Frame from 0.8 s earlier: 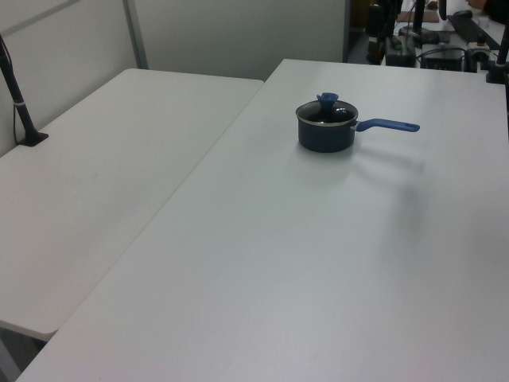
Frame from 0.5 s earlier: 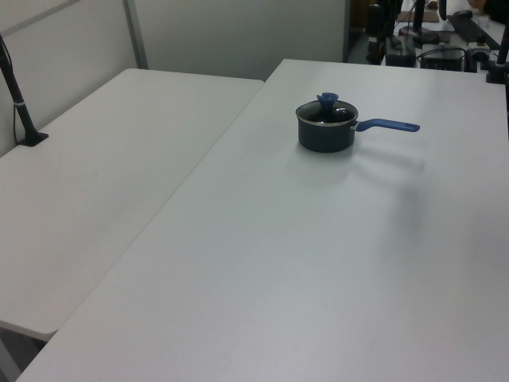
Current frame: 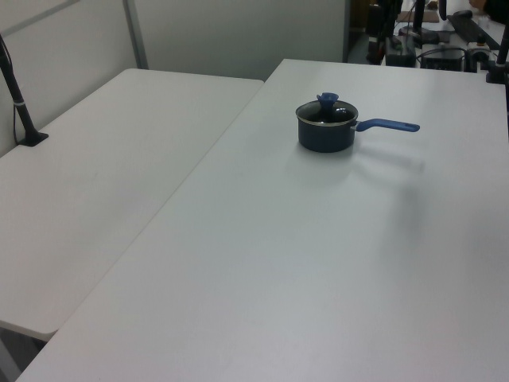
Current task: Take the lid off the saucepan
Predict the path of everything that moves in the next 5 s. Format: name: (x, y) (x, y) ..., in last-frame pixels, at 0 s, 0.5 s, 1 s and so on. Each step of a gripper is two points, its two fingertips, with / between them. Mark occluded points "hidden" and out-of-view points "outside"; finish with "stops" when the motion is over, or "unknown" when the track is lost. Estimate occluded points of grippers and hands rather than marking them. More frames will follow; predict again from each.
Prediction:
glass lid with blue knob: (327, 111) (327, 111) (327, 111) (327, 111) (327, 111) (333, 102) (341, 95) (371, 146) (372, 182) (365, 187) (364, 188)
gripper: (387, 38)/(374, 52) (385, 36)/(372, 50) (357, 46)/(339, 59) (337, 87)/(314, 94) (334, 97)/(313, 104) (329, 101)/(314, 106) (345, 84)/(331, 91) (370, 137)/(362, 151) (366, 165)/(360, 181) (359, 152)/(346, 177) (370, 87)/(349, 109)

